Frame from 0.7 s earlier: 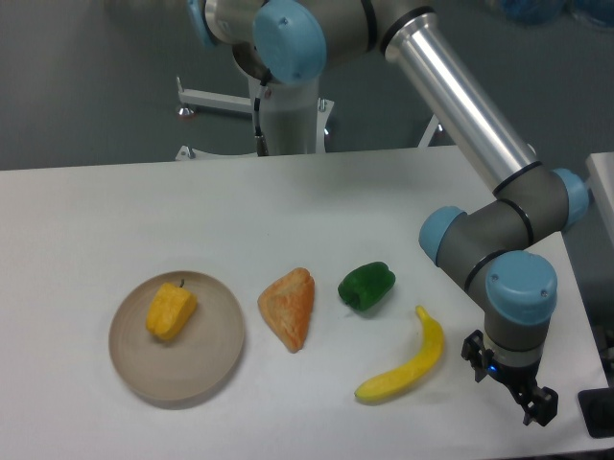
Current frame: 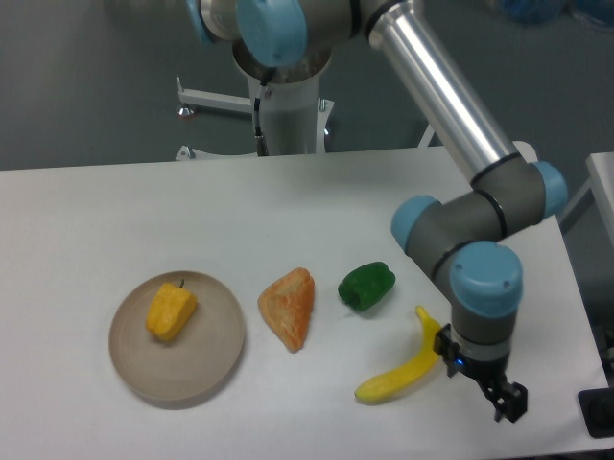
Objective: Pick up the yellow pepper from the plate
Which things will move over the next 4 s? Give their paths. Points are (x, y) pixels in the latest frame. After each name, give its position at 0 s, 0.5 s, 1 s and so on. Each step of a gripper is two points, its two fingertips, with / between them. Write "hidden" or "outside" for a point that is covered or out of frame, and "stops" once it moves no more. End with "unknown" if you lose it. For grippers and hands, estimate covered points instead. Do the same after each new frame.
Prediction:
yellow bell pepper: (171, 310) (171, 310) (171, 310) (171, 310) (171, 310) (171, 310) (172, 312) (175, 314) (266, 311)
black two-finger gripper: (450, 373)/(499, 417) (338, 334)/(391, 367) (225, 296)/(283, 317) (181, 287)/(236, 308) (148, 283)/(201, 304) (145, 289)/(193, 308) (149, 293)/(190, 311) (157, 297)/(189, 312) (251, 292)/(285, 309)

